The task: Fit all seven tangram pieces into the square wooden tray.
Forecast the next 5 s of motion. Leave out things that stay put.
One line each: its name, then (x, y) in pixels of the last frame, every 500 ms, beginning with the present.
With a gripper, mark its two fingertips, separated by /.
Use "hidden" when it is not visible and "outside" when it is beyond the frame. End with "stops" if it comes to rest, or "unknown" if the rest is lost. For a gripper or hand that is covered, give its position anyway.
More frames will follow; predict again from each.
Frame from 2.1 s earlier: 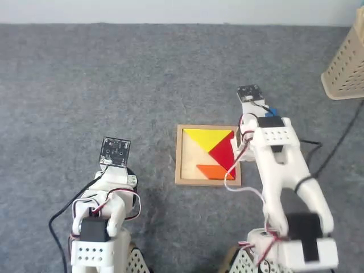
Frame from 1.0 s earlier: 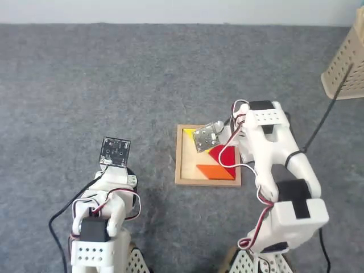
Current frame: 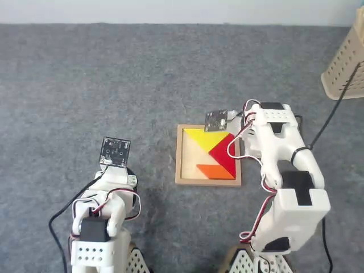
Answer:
right gripper: (263, 158)/(263, 144) (264, 158)/(266, 146) (265, 158)/(269, 148) (265, 159)/(272, 149) (265, 153)/(271, 144) (238, 147)/(245, 138) (202, 155)/(209, 145) (204, 159)/(209, 148) (206, 160)/(210, 149) (208, 159)/(212, 148) (209, 159)/(213, 148)

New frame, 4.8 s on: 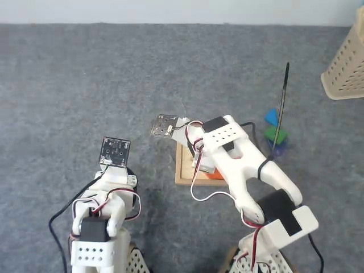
right gripper: (208, 159)/(212, 148) (211, 159)/(215, 148) (212, 159)/(217, 149) (211, 159)/(218, 149) (214, 158)/(222, 149) (213, 162)/(219, 151) (212, 164)/(217, 153) (212, 163)/(218, 153) (213, 163)/(220, 152) stops

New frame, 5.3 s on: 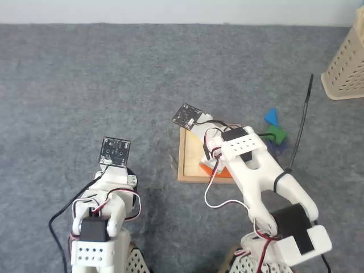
green square: (276, 135) hidden (276, 135) hidden hidden (286, 156) (295, 162) (296, 164) (296, 164) hidden hidden
right gripper: (214, 163)/(222, 152) (241, 148)/(252, 142) (271, 133)/(284, 132) (277, 134)/(290, 135) (277, 140)/(290, 142) (279, 152)/(293, 155) (288, 157)/(301, 161) stops

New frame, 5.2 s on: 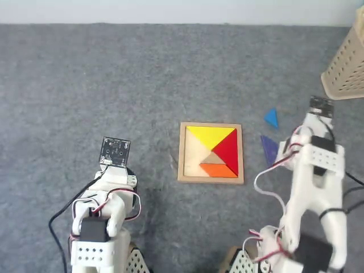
green square: hidden hidden (293, 162) (293, 162) hidden (297, 160) (299, 160) (299, 158) (300, 156) (301, 156) (304, 156)
right gripper: (289, 159)/(303, 162) (278, 154)/(293, 154) (286, 155)/(303, 158) (284, 159)/(303, 162) (288, 160)/(309, 165) (288, 160)/(310, 165) (290, 158)/(312, 164) (291, 156)/(313, 162) (290, 155)/(312, 161) (292, 155)/(313, 162) (295, 156)/(315, 163)

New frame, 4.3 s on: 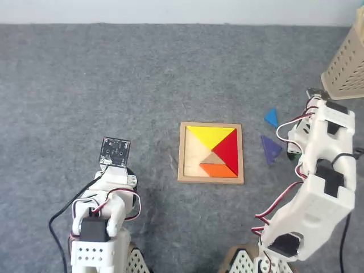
green square: (300, 155) (303, 156) (310, 160) (313, 163) (314, 163) (315, 164) (307, 160) (293, 155) hidden hidden hidden
right gripper: (290, 155)/(312, 161) (294, 156)/(314, 163) (301, 160)/(320, 167) (304, 162)/(323, 170) (304, 162)/(323, 170) (304, 163)/(323, 170) (295, 159)/(315, 165) (256, 152)/(275, 150) (202, 153)/(218, 142) (195, 157)/(210, 144) (194, 158)/(208, 144)

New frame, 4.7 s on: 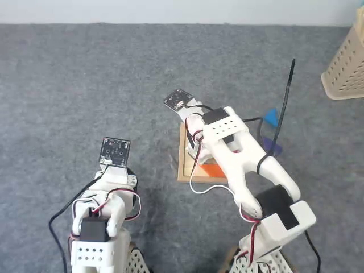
purple triangle: (271, 150) (271, 150) (271, 150) (271, 150) (271, 150) hidden (271, 150) (271, 152) (268, 156) (264, 159) (264, 160)
right gripper: (195, 158)/(209, 144) (193, 158)/(208, 144) (191, 158)/(206, 144) (190, 158)/(205, 144) (199, 155)/(216, 142) (230, 145)/(248, 136) (256, 140)/(275, 135) (263, 145)/(282, 141) (263, 149)/(281, 145) (264, 146)/(282, 142) (264, 138)/(282, 135)

